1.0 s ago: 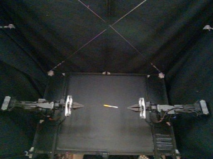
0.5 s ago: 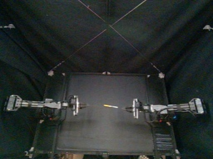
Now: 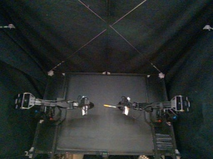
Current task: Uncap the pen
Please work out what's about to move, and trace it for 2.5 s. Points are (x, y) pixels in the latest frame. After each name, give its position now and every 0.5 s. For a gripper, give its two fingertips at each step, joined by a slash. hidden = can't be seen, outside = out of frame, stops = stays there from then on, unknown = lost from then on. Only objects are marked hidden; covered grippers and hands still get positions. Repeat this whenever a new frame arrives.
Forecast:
white pen with orange cap: (111, 106) (111, 106) (110, 106) (109, 106) (108, 107) (107, 108)
robot's left gripper: (96, 104)/(96, 108) (99, 103)/(99, 110) (100, 103)/(100, 110) (102, 103)/(102, 111) stops
robot's right gripper: (120, 111)/(121, 105) (117, 113)/(118, 106) (117, 110)/(118, 108) (115, 110)/(115, 107) (114, 112)/(115, 109) (113, 112)/(113, 109)

